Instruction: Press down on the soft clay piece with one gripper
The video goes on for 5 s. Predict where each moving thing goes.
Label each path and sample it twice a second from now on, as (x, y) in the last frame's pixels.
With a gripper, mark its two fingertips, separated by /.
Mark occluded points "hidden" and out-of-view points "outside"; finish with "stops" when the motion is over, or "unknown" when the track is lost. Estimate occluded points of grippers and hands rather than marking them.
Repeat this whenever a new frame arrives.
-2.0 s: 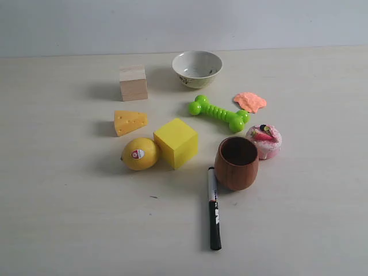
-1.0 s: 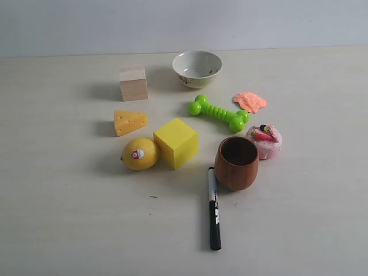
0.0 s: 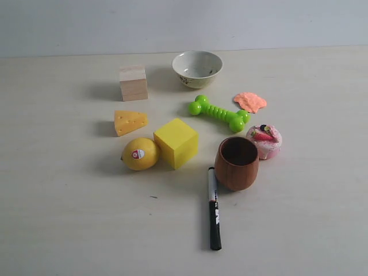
robot's right gripper: outside outside outside outside (265, 50)/(266, 50) (262, 37)/(262, 37) (251, 59)/(252, 59) (261, 77)/(261, 76) (251, 89)/(251, 89) (249, 100)/(249, 100) (248, 106)/(248, 106)

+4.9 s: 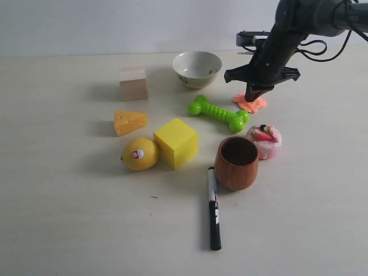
robot's right gripper: (248, 106)/(248, 106) (248, 107)/(248, 107) (238, 104)/(250, 104) (240, 103)/(250, 103) (243, 87)/(243, 87) (243, 83)/(243, 83) (262, 19)/(262, 19) outside outside stops

